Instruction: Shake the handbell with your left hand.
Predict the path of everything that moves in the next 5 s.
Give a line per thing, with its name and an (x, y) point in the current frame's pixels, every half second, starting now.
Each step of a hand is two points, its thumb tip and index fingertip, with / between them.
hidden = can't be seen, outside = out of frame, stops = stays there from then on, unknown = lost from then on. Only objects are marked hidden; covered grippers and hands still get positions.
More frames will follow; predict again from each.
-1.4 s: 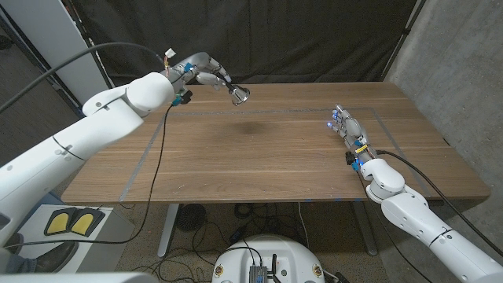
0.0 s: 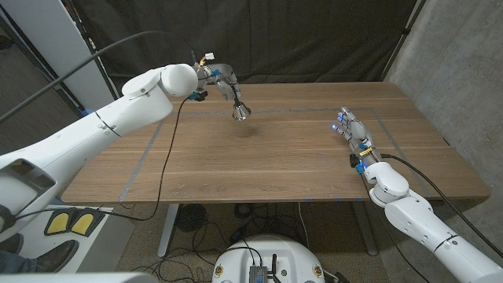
silver handbell with black handle: (240, 108) (242, 113) (245, 119) (245, 123) (247, 126) (247, 128) (248, 130) stops
left robot hand: (233, 97)/(239, 96) (237, 103)/(242, 102) (240, 109)/(246, 108) (242, 112)/(247, 112) (243, 116)/(249, 115) (244, 118)/(250, 117) (245, 120)/(250, 119) (246, 121)/(251, 121) stops

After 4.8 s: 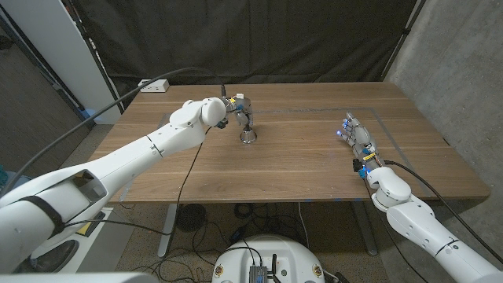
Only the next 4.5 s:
left robot hand: (246, 123)/(251, 123) (248, 123)/(253, 122) (250, 123)/(253, 119) (249, 122)/(252, 115) (251, 115)/(251, 107) (252, 108)/(250, 100) (244, 99)/(240, 91) (232, 90)/(227, 85) (216, 88)/(214, 87) (200, 89)/(203, 94)
right robot hand: (339, 133)/(348, 114) (339, 133)/(348, 114) (339, 132)/(348, 113) (338, 133)/(347, 114) (337, 132)/(347, 113) (336, 130)/(347, 112) (333, 127)/(342, 110) (327, 124)/(335, 108) (322, 123)/(330, 107) (320, 122)/(329, 106)

